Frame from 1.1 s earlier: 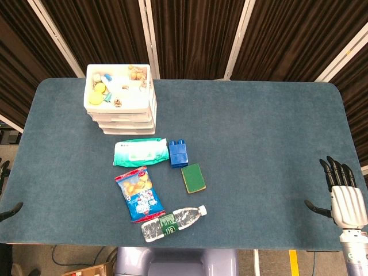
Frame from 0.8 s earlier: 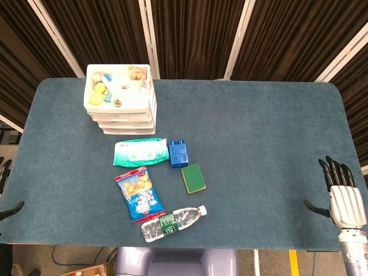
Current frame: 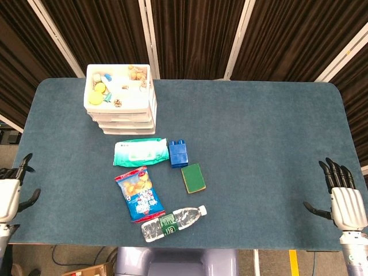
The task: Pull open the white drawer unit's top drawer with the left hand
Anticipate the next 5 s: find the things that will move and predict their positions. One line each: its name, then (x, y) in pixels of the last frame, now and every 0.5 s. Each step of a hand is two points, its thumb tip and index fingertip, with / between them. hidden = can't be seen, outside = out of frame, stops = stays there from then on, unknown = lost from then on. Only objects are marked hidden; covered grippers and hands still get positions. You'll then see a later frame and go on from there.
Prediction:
translucent plastic drawer: (120, 99) (120, 99) (120, 99) (120, 99) (120, 99) (121, 102) (120, 109) (120, 110) stops
left hand: (39, 189)/(32, 154) (76, 155)/(81, 134) (109, 142)/(113, 124) (119, 137)/(123, 120) (126, 134)/(131, 120) (128, 136)/(133, 121) (126, 142)/(134, 128) (118, 144)/(128, 130) (109, 139)/(118, 124) (104, 135)/(111, 120) (107, 139)/(114, 128)

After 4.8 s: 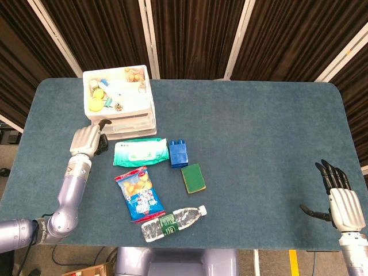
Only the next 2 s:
translucent plastic drawer: (120, 110) (122, 116) (124, 122) (126, 127) (126, 129)
left hand: (105, 135)/(111, 122) (109, 143)/(117, 134) (113, 150)/(122, 143) (114, 154)/(125, 146) (113, 154)/(125, 144)

